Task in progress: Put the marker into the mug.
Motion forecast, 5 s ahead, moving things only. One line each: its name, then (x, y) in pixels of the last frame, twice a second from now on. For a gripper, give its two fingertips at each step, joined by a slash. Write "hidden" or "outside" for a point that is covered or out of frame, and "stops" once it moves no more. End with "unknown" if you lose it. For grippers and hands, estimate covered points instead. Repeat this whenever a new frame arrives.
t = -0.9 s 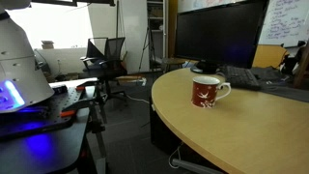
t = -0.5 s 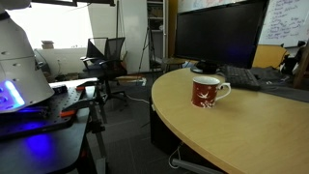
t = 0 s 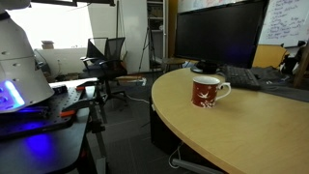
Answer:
marker with black cap: (211, 87) (211, 87) (211, 87) (211, 87) (211, 87) (211, 87) (211, 87) (211, 87) (211, 87) (211, 87) (222, 81)
gripper: outside outside/(196, 5) (238, 20)/(219, 24) (240, 25)/(220, 28) (240, 25)/(220, 28) (210, 45)/(196, 44) (205, 71)/(194, 66) (215, 80)/(205, 74) (219, 86)/(211, 80) (216, 90)/(212, 86) (230, 85)/(228, 84)

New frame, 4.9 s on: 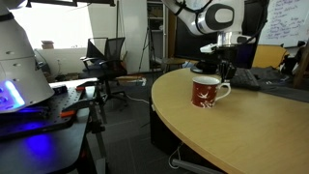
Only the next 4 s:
marker with black cap: (217, 84) (254, 66) (254, 64) (237, 63) (219, 62) (203, 62) (211, 64) (211, 75) (209, 87)
gripper: (226, 87)/(224, 86) (264, 66)/(262, 66) (262, 63)/(262, 63) (249, 42)/(253, 44) (210, 49)/(214, 52) (209, 58)/(212, 60) (216, 60)/(220, 61) (216, 60)/(224, 64) (222, 15)/(234, 30)

